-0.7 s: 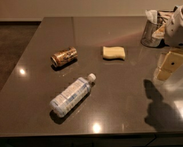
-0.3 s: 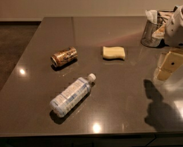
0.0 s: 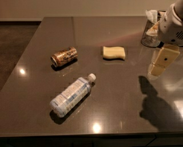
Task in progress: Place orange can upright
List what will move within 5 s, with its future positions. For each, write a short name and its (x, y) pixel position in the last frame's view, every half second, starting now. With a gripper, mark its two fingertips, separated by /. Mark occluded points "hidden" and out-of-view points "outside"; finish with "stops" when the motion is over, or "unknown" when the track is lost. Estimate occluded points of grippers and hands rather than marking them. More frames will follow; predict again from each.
orange can: (64, 57) (64, 57) (64, 57) (64, 57) (64, 57) (64, 57) (64, 57) (64, 56) (64, 55) (63, 52) (60, 47)
robot gripper: (152, 78)/(148, 33) (136, 70)/(132, 31) (119, 65)/(113, 29) (102, 62)/(93, 30) (86, 64)/(75, 34) (75, 66)/(63, 39) (71, 69)/(59, 44) (68, 66)/(59, 47) (65, 64)/(59, 49) (61, 60)/(58, 49) (57, 53)/(55, 42)

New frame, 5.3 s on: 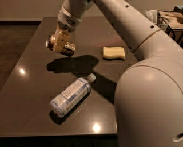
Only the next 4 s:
orange can: (61, 46) (65, 46) (67, 46) (69, 44) (70, 44) (71, 46) (72, 47) (73, 48) (74, 48)
robot gripper: (57, 51)/(55, 41) (59, 50)/(59, 40) (60, 48)/(62, 39) (62, 46)/(66, 37) (64, 45)/(68, 37) (65, 46)/(70, 37) (66, 47)/(72, 39) (66, 50)/(75, 39) (67, 56)/(82, 37)

